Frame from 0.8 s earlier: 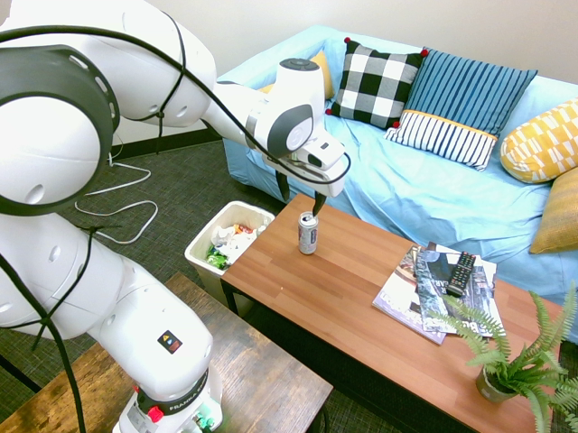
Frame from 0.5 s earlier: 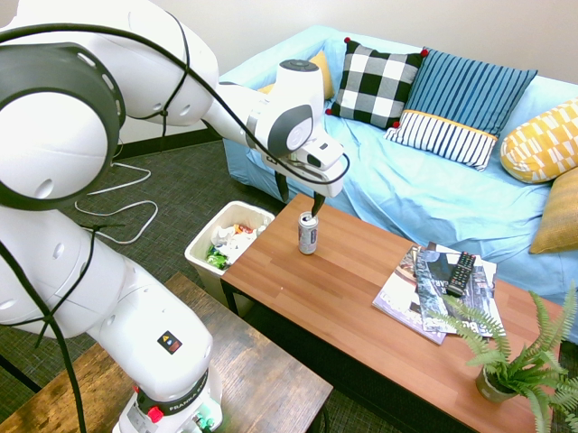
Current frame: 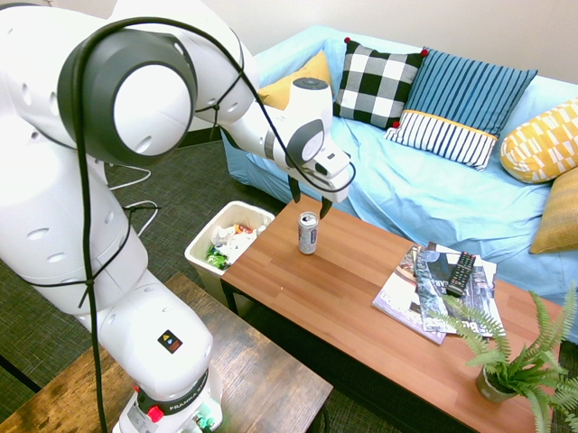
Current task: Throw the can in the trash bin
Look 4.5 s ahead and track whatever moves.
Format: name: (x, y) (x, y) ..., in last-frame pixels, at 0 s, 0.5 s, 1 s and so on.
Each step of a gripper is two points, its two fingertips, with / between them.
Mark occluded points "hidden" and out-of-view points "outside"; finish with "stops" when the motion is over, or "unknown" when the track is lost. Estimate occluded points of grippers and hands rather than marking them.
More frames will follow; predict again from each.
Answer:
silver drink can: (308, 233) (308, 233) (308, 233) (308, 233) (308, 233) (308, 232) (285, 206) (255, 185) (238, 199) (236, 203)
gripper: (322, 215)/(300, 200) (323, 218)/(302, 202) (319, 222)/(300, 207) (318, 229)/(300, 215) (318, 236)/(300, 221) (317, 234)/(303, 222) (307, 204)/(298, 198) (256, 181)/(247, 178) (241, 196)/(232, 194) (239, 199)/(231, 197)

